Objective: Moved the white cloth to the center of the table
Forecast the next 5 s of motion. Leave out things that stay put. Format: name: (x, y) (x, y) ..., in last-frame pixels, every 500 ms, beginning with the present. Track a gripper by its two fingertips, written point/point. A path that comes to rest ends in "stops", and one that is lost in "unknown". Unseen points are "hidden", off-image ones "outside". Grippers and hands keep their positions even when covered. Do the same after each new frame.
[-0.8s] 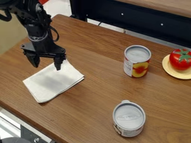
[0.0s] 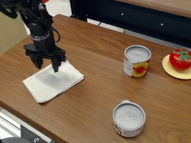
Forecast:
white folded cloth: (53, 81) (53, 81) (53, 81) (53, 81) (53, 82) (53, 82) (58, 85) (67, 95) (75, 103) (80, 108) (81, 109)
black robot gripper: (39, 68)/(56, 72) (44, 72)/(53, 73) (48, 75)/(51, 76) (50, 78)/(53, 78) (50, 80)/(53, 79) (51, 80)/(54, 80) (56, 84)/(59, 83) (65, 93)/(68, 92) (73, 102)/(76, 101) (79, 104)/(82, 103) (78, 100)/(82, 99)

